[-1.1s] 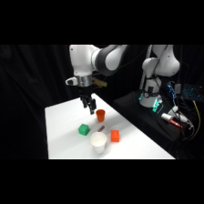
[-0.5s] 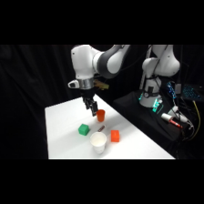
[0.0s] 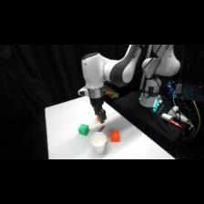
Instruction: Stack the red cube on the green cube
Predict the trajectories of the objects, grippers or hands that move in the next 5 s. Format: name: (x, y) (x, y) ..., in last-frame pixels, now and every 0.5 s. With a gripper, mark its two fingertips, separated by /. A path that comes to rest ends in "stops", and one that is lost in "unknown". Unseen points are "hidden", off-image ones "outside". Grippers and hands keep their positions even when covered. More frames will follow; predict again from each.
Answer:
red cube: (115, 136) (115, 136) (115, 136) (115, 136) (115, 136) (115, 136) (114, 136) (114, 135) (112, 129) (104, 119) (93, 113)
black robot gripper: (102, 123)/(97, 114) (112, 129)/(106, 120) (115, 133)/(110, 123) (117, 135)/(112, 125) (118, 138)/(114, 128) (117, 139)/(113, 130) (116, 140)/(112, 132) (115, 140)/(112, 133) (112, 133)/(110, 127) (105, 123)/(103, 118) (94, 117)/(92, 112)

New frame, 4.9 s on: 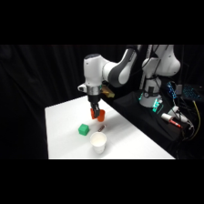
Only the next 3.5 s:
red cube: (95, 113) (89, 116) (86, 122) (84, 124) stops
black robot gripper: (96, 117)/(94, 112) (90, 120)/(88, 115) (87, 125)/(85, 121) (85, 128)/(83, 123) (85, 129)/(83, 123) (85, 130)/(82, 122) (83, 126)/(79, 117) (81, 120)/(77, 112)

